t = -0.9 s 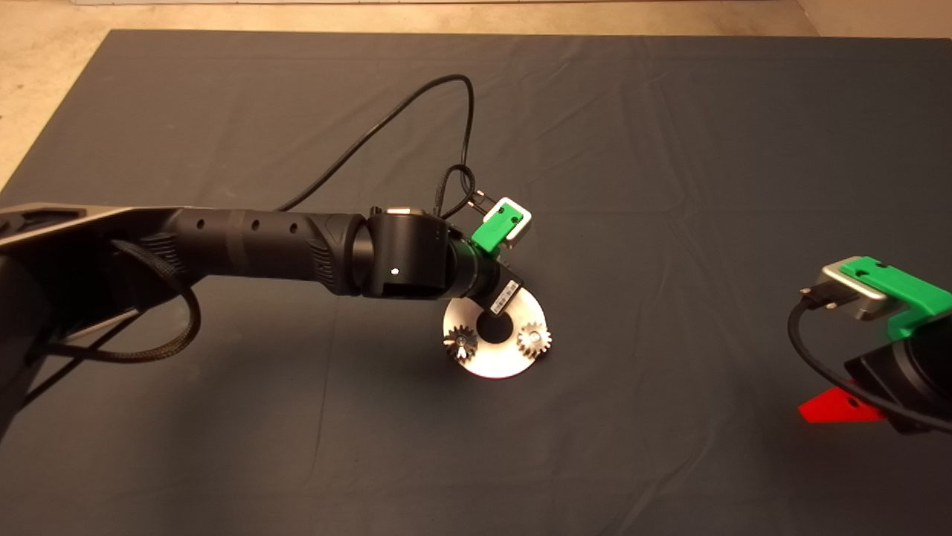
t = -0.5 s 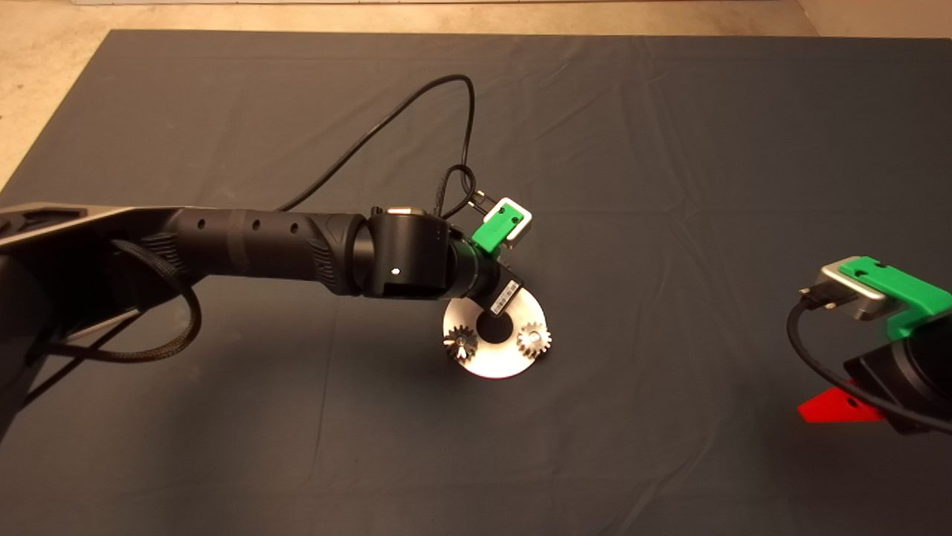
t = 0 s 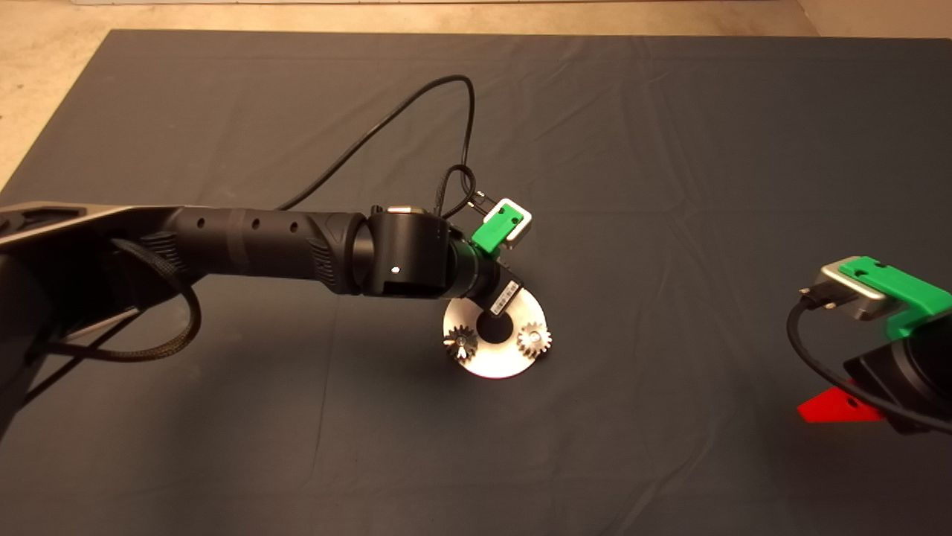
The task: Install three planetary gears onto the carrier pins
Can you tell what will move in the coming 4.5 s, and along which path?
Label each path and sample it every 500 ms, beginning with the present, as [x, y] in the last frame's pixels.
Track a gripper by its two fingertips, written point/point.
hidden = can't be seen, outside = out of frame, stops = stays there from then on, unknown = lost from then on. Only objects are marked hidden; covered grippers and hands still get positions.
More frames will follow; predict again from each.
robot's left gripper: [489, 273]/[502, 284] [488, 273]/[502, 284] [484, 276]/[497, 286] [484, 276]/[498, 286] [485, 276]/[498, 286] [484, 275]/[499, 287] [480, 276]/[500, 291] [475, 275]/[499, 293] [467, 265]/[493, 285] [379, 280]/[412, 302]

